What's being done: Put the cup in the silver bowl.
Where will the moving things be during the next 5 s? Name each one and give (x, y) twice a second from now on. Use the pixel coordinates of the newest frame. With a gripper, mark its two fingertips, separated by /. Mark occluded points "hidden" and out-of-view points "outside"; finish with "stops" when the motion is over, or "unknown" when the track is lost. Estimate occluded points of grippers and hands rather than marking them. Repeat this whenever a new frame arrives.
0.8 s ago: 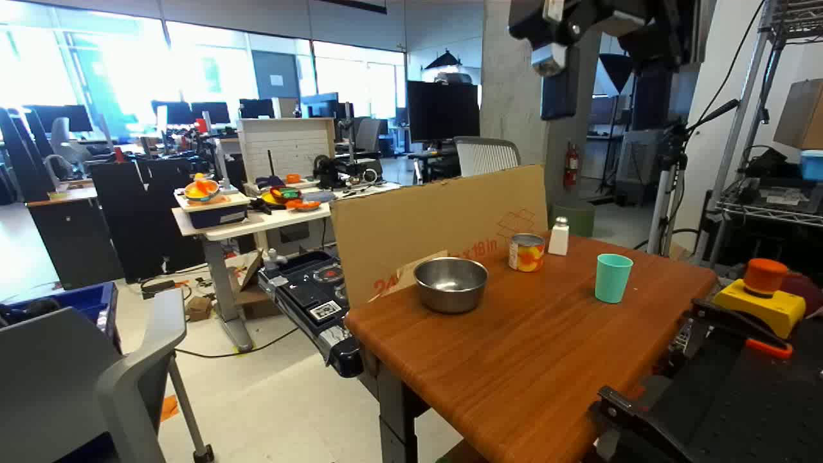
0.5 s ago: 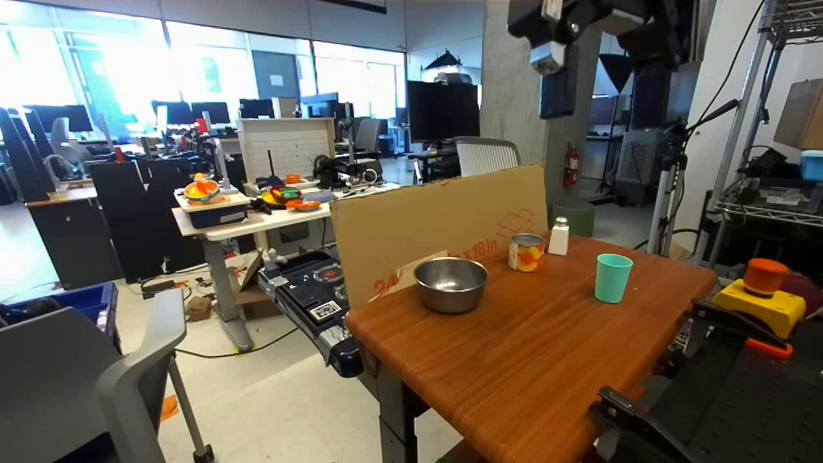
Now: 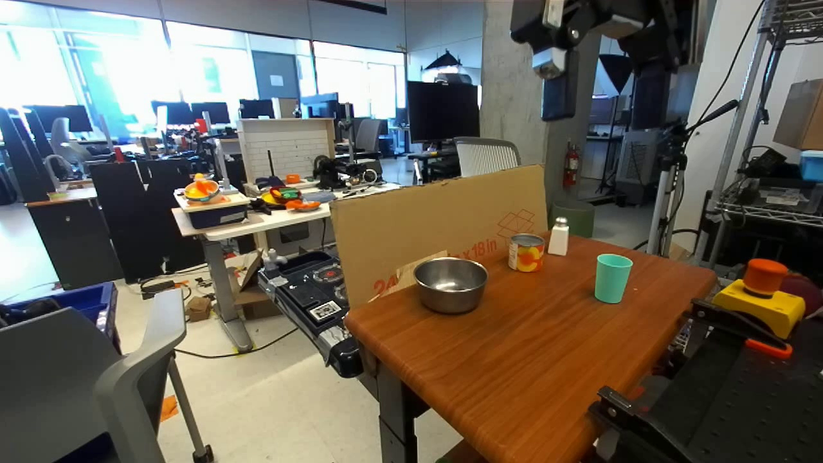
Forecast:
teal plastic cup: (612, 278) (612, 278) (612, 278) (612, 278) (612, 278) (612, 278) (612, 278) (615, 278) (599, 264) (524, 213) (457, 192)
gripper: (648, 125)/(567, 118) (633, 146)/(567, 147) (640, 190)/(582, 194) (662, 222)/(609, 230) (656, 233)/(607, 242) (658, 247)/(610, 258) (657, 251)/(611, 264) (650, 278)/(623, 288) (619, 279)/(617, 279) (539, 220)/(537, 221) (458, 196)/(455, 196)

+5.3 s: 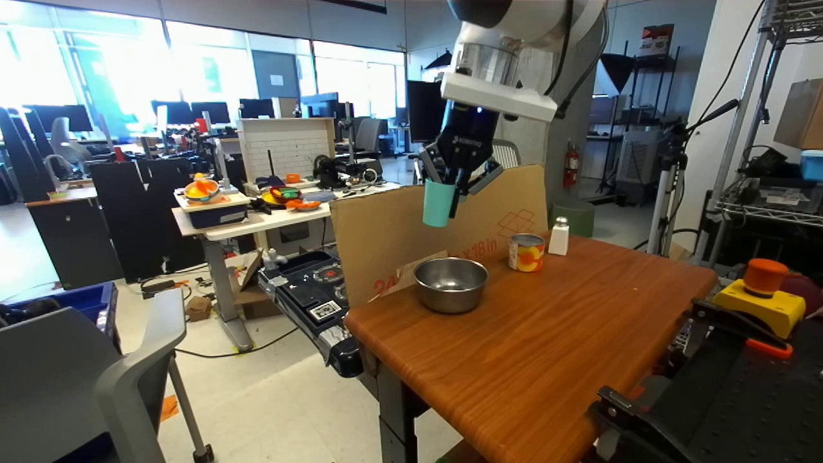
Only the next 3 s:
teal plastic cup: (438, 203) (435, 245) (435, 264) (439, 270) (441, 277) stops
gripper: (450, 216)/(447, 215) (448, 256)/(446, 256) (448, 271)/(446, 271) (454, 278)/(452, 278) (459, 278)/(449, 279) (474, 272)/(434, 276) (482, 231)/(424, 234)

